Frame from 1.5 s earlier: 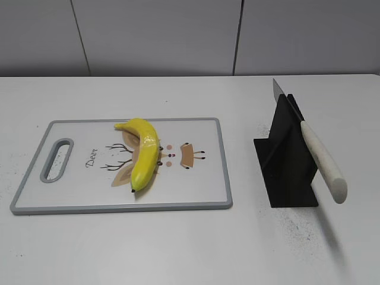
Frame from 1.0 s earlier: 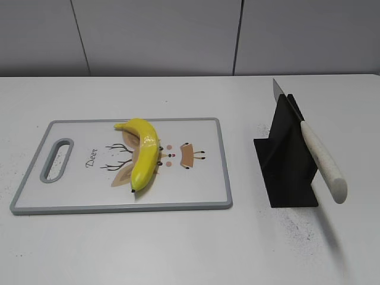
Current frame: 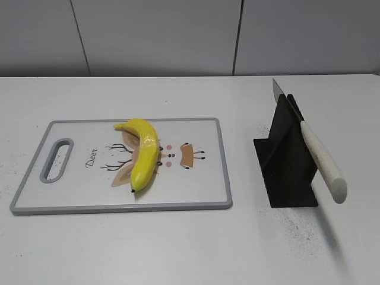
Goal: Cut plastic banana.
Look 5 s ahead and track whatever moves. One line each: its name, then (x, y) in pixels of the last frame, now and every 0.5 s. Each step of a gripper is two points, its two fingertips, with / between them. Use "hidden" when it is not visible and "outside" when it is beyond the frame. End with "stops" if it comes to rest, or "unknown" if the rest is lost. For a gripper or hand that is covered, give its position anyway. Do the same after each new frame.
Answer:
white-handled knife: (305, 134) (305, 134) (305, 134) (305, 134) (305, 134) (307, 127) (311, 114) (315, 102) (318, 63) (296, 28) (240, 48)
robot's right gripper: outside outside outside (321, 166)/(367, 158) (306, 182)/(344, 174) (314, 190)/(327, 188) (318, 181)/(331, 179) (329, 153)/(343, 152) (336, 90)/(350, 90) (323, 54)/(335, 50) (275, 85)/(283, 79)

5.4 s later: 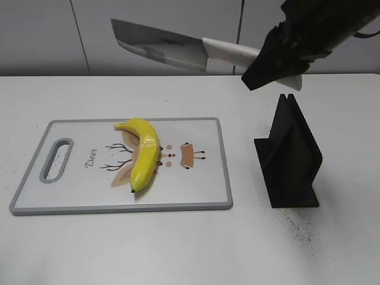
white-handled knife: (199, 54) (171, 80) (153, 79) (153, 83) (156, 100) (159, 119) (162, 121) (159, 98) (152, 86) (154, 81) (168, 66)
robot's left gripper: outside outside (36, 59)/(41, 88) (79, 80)/(80, 103) (82, 97)/(82, 97) (99, 126)/(99, 127) (105, 134)/(106, 136) (92, 99)/(92, 100) (87, 90)/(87, 110) (85, 59)/(91, 88) (47, 10)/(69, 32)
robot's right gripper: (246, 81)/(251, 77) (238, 97)/(238, 90) (218, 87)/(217, 81) (217, 88)/(216, 82) (212, 95)/(211, 89) (219, 134)/(219, 128) (221, 145)/(221, 139) (221, 104)/(221, 97) (216, 98)/(216, 91) (218, 88)/(218, 82) (222, 73)/(223, 66)

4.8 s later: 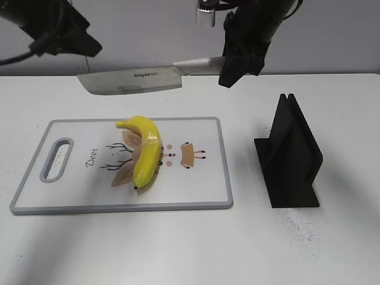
white-handled knife: (159, 77) (185, 41) (211, 11) (237, 10) (271, 53) (314, 86) (330, 110) (316, 126) (311, 133) (309, 136) (308, 137)
robot's left gripper: (70, 23)/(85, 51) outside/(5, 35) outside outside outside stops
robot's right gripper: (220, 83)/(220, 77) (233, 60)/(236, 55) (240, 31)/(248, 29) (264, 45)/(273, 44) (295, 99)/(305, 97) (348, 135)/(360, 135) (346, 158)/(358, 159) (324, 175)/(335, 176) (311, 173)/(339, 176) (332, 97)/(375, 99) outside

